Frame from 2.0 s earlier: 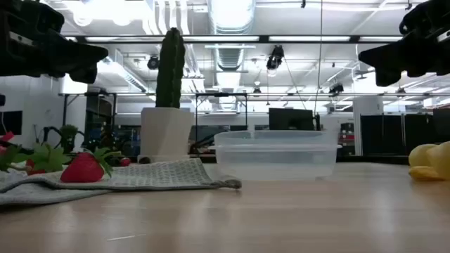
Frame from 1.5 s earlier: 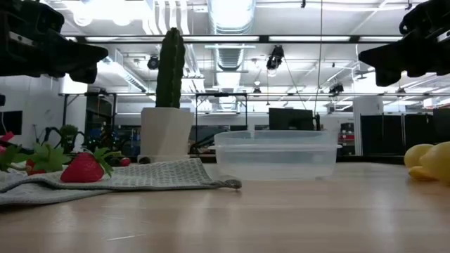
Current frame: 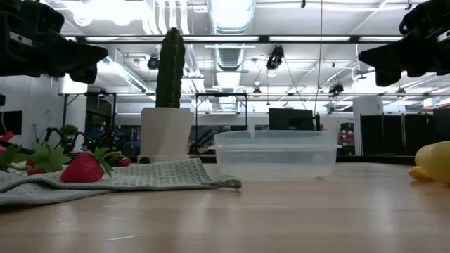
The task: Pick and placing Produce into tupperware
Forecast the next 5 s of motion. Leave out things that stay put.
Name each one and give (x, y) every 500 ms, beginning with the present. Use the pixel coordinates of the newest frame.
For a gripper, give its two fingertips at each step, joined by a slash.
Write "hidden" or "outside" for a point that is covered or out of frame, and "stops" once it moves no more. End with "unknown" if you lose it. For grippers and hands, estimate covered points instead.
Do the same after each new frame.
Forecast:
large yellow lemon: (447, 162) (440, 164) (442, 164) (437, 164) (436, 164) (440, 164) (444, 163) (448, 162) stops
robot's right gripper: (360, 57)/(360, 57) (360, 57)/(360, 57) (360, 57)/(360, 57) (360, 54)/(360, 54) (357, 52)/(356, 53) outside (385, 64)/(381, 71) (399, 94)/(408, 97) (422, 127)/(439, 120) (421, 149)/(443, 139) (435, 168)/outside

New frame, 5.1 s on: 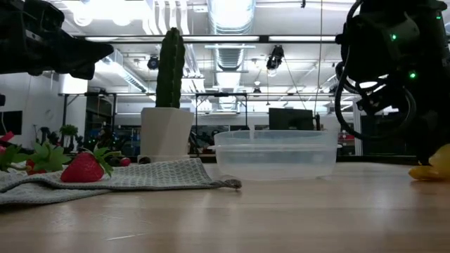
small yellow lemon: (433, 157) (435, 157) (435, 157) (415, 142) (396, 128) (350, 107) (300, 113) (289, 139) (290, 151) (292, 155) (292, 157)
robot's left gripper: (111, 56)/(111, 56) (111, 55)/(111, 55) (111, 55)/(111, 55) (111, 55)/(111, 55) (111, 52)/(111, 52) (111, 52)/(111, 52) (111, 47)/(111, 47) stops
robot's right gripper: (435, 173)/outside (435, 175)/outside (439, 173)/(449, 163) (442, 173)/(449, 163) (424, 156)/(431, 148) (328, 108)/(336, 107) (277, 114)/(285, 115) (277, 145)/(283, 143) (275, 150)/(283, 147) (274, 140)/(281, 139) (318, 90)/(320, 95)

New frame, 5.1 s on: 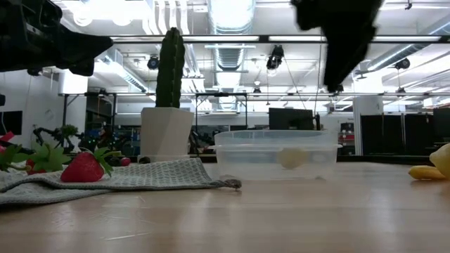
large yellow lemon: (449, 161) (449, 161) (449, 161) (448, 161) (449, 161) (449, 161) (449, 160) (443, 138) (359, 107) (313, 109) (295, 119)
robot's right gripper: (329, 84)/(331, 89) (407, 91)/(394, 96) (444, 110)/(442, 116) outside outside outside outside outside (352, 118)/(356, 119) (300, 117)/(305, 119) (290, 127)/(296, 130)

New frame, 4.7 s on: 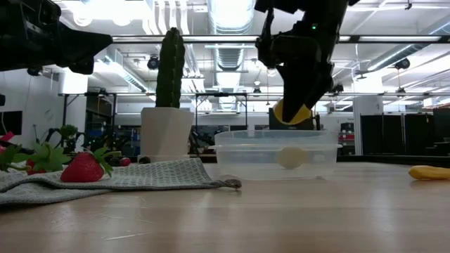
large yellow lemon: (292, 111) (297, 126) (300, 134) (300, 134) (302, 139) (307, 158) (315, 158) stops
robot's right gripper: (288, 120)/(293, 123) (290, 134)/(296, 138) (294, 141)/(300, 145) (294, 141)/(300, 145) (296, 141)/(302, 146) (295, 140)/(303, 146) (285, 95)/(290, 107) (353, 45)/(337, 58) (424, 115)/(402, 114) (438, 152)/(413, 148) (435, 173)/(412, 166)

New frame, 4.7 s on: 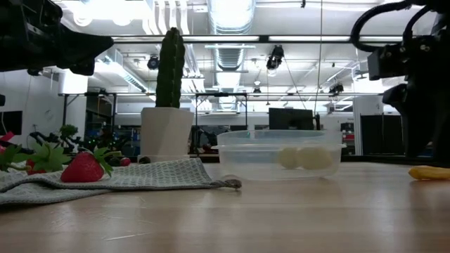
slender yellow toy vegetable: (440, 173) (440, 173) (440, 173) (426, 159) (411, 146) (379, 142) (343, 141) (307, 140) (311, 139) (300, 164) (297, 171)
robot's right gripper: (434, 161)/(410, 156) (438, 179)/(414, 171) (440, 185)/(419, 179) (428, 182)/(427, 181) (407, 155)/(407, 155) (341, 100)/(341, 100) (299, 106)/(299, 106) (303, 142)/(302, 142) (310, 142)/(309, 142) (311, 142)/(308, 142) (294, 66)/(293, 67)

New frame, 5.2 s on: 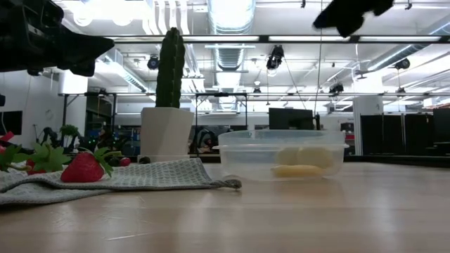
robot's left gripper: (112, 49)/(112, 49) (112, 46)/(112, 46) (112, 46)/(112, 46) (113, 47)/(113, 47) (115, 53)/(115, 53) (117, 78)/(116, 78) (126, 90)/(122, 88) (127, 90)/(119, 84) (113, 104)/(105, 96) (108, 149)/(100, 148) (118, 134)/(112, 130)
robot's right gripper: (318, 22)/(315, 26) outside/(352, 2) (372, 26)/(367, 30) (365, 42)/(361, 44) (355, 62)/(355, 62) (353, 62)/(353, 62) (353, 62)/(353, 62) (353, 63)/(353, 63) (351, 65)/(351, 65) stops

